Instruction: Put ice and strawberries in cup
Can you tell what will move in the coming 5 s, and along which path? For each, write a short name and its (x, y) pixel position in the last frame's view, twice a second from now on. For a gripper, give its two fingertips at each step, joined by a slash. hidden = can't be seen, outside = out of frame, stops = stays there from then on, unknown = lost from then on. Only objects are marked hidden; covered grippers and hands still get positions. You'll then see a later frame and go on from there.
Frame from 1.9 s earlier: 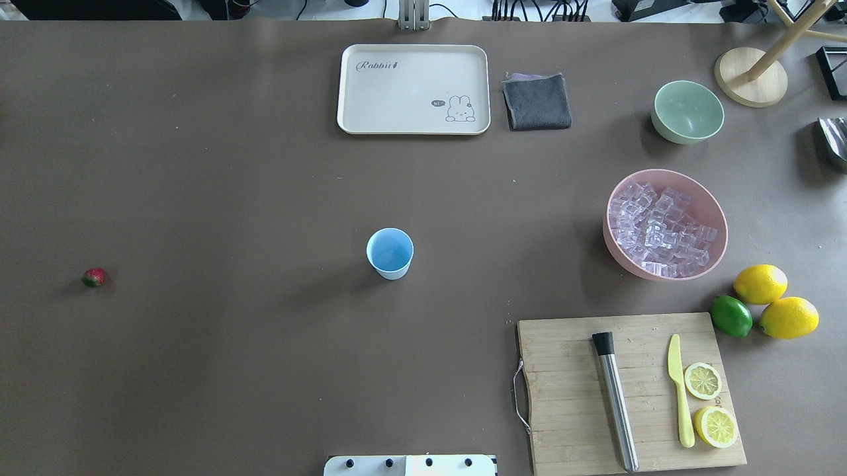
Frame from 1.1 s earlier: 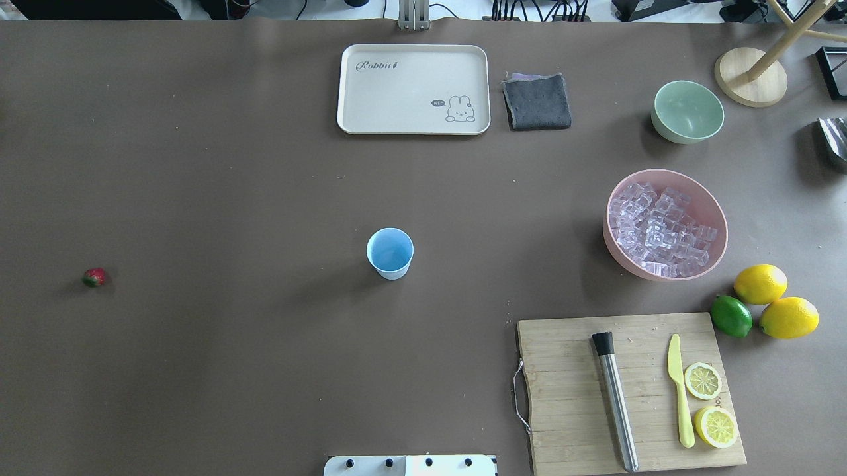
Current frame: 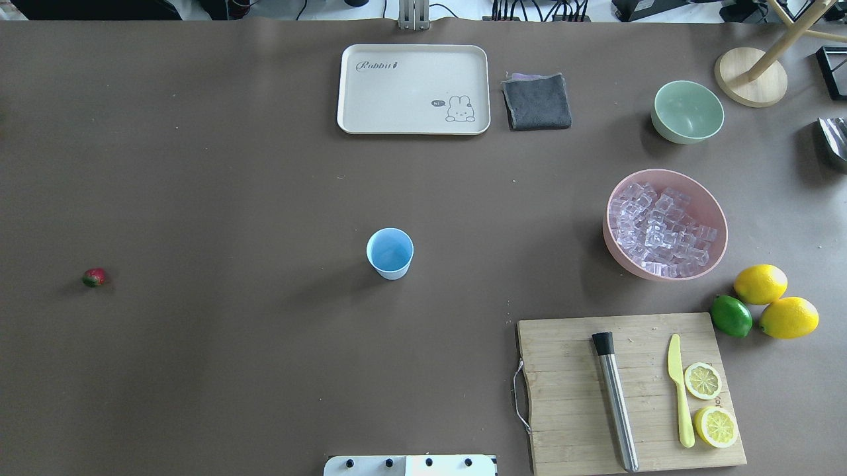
robot's right gripper: outside outside outside outside outside outside outside outside outside (822, 153)/outside (716, 167)/(766, 167)

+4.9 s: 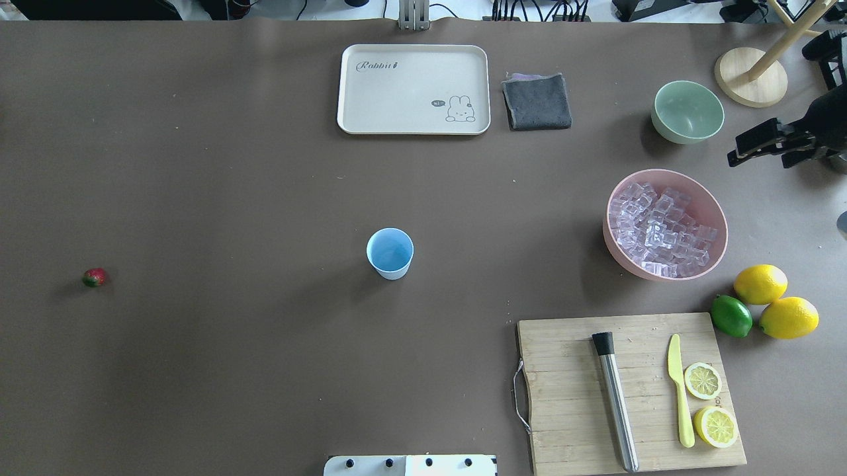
clear ice cube: (654, 231) (654, 231) (654, 231) (654, 231) (654, 231) (654, 231) (652, 232) (652, 232) (655, 228) (658, 218) (636, 205)
robot's right gripper: (732, 162)/(782, 162) (670, 190)/(718, 188) (635, 213)/(683, 212) (633, 222)/(675, 221) (628, 228)/(673, 225) (630, 230)/(678, 226) (627, 227)/(675, 224) (628, 227)/(667, 224) (643, 222)/(657, 221) (651, 212)/(665, 212) (632, 198)/(647, 198)

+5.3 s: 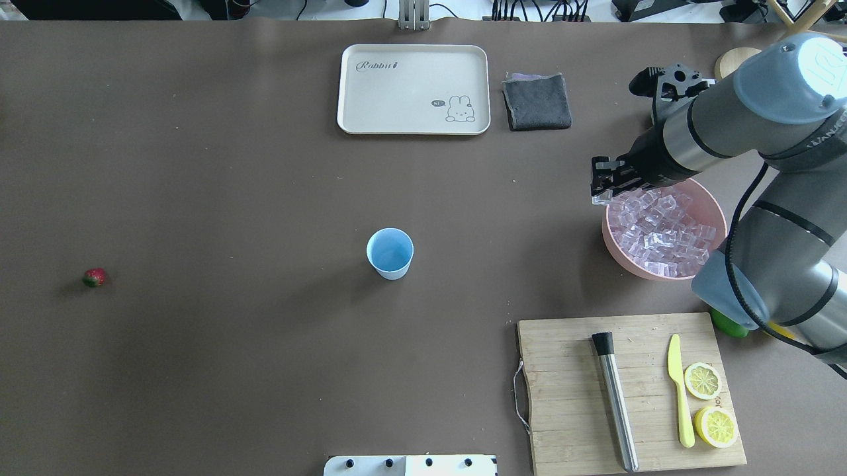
clear ice cube: (602, 197) (528, 199) (456, 218) (407, 239) (392, 244) (391, 247) (393, 258) stops
robot's right gripper: (595, 191)/(610, 191) (522, 189)/(538, 190) (447, 210)/(463, 211) (398, 231)/(414, 232) (385, 234)/(400, 235) (383, 236)/(400, 236) (361, 229)/(412, 233) (410, 197)/(464, 205) (517, 184)/(570, 189) (591, 193)/(645, 194) (633, 208)/(685, 201)

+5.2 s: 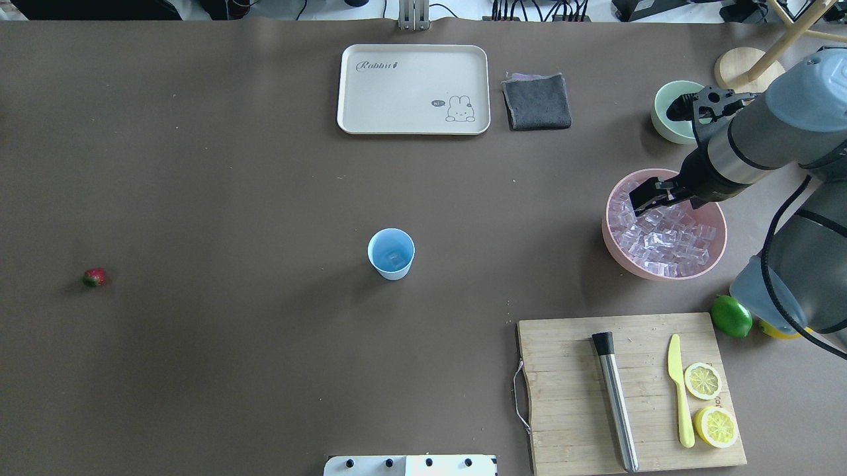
clear ice cube: (643, 247) (643, 247) (643, 247) (643, 247) (646, 247) (648, 246) (655, 241) (661, 228) (641, 200) (562, 187) (471, 209)
robot's right gripper: (636, 211)/(689, 204) (637, 221)/(687, 211) (635, 233)/(684, 221) (633, 241)/(681, 229) (632, 246)/(680, 233) (633, 245)/(680, 233) (641, 240)/(667, 234) (645, 227)/(671, 221) (625, 198)/(651, 193) (540, 187)/(568, 185) (450, 209)/(480, 209)

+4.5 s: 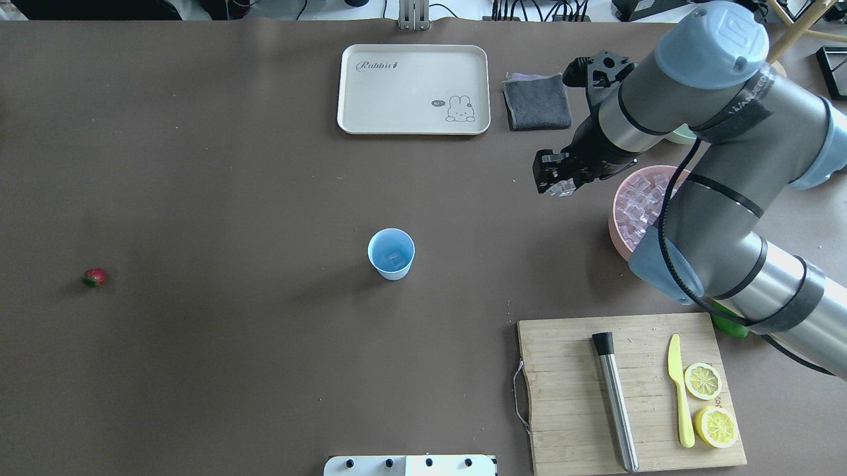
clear ice cube: (561, 186) (470, 210) (398, 235) (391, 242) (391, 252) (396, 262) stops
robot's left gripper: outside outside outside outside outside outside outside/(42, 122) (33, 202)/(78, 203) (57, 238)/(104, 243) (66, 257)/(114, 264) (71, 265)/(112, 271)
robot's right gripper: (539, 187)/(567, 185) (449, 209)/(479, 209) (389, 231)/(417, 232) (374, 234)/(403, 236) (367, 231)/(410, 235) (376, 209)/(430, 217) (455, 177)/(508, 186) (510, 164)/(563, 173) (532, 165)/(585, 174) stops

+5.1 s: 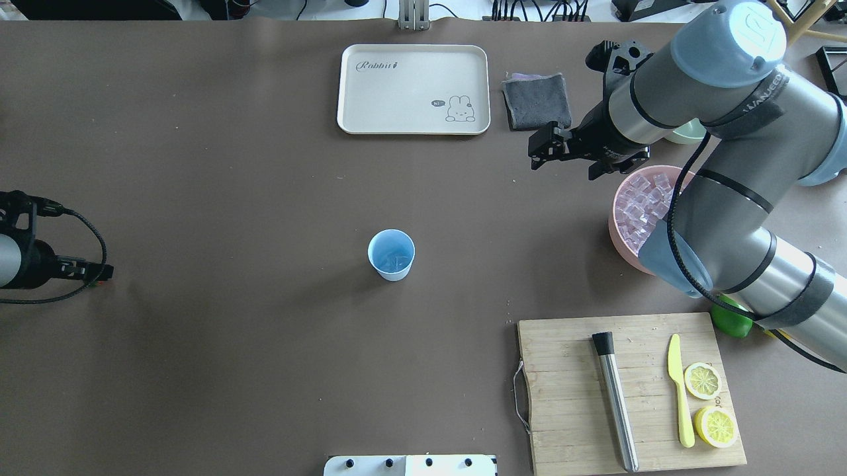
red strawberry: (95, 278) (97, 278) (107, 255) (119, 229) (207, 223) (320, 225) (391, 241) (395, 243) (392, 248) (384, 254) (383, 255)
robot's left gripper: (71, 265)/(111, 272) (85, 268)/(106, 271) (94, 266)/(108, 268) (99, 228)/(114, 230) (195, 185)/(211, 185) (315, 215)/(332, 213) (381, 231)/(398, 229) (389, 232)/(404, 230) (388, 242)/(404, 240) (372, 240)/(411, 236) (329, 201)/(382, 200)
robot's right gripper: (534, 164)/(587, 173) (533, 164)/(585, 173) (534, 162)/(586, 172) (535, 161)/(587, 171) (542, 158)/(594, 168) (547, 158)/(599, 169) (547, 158)/(600, 168) (547, 158)/(599, 169) (547, 158)/(600, 169) (547, 157)/(599, 168) (571, 140)/(623, 151)

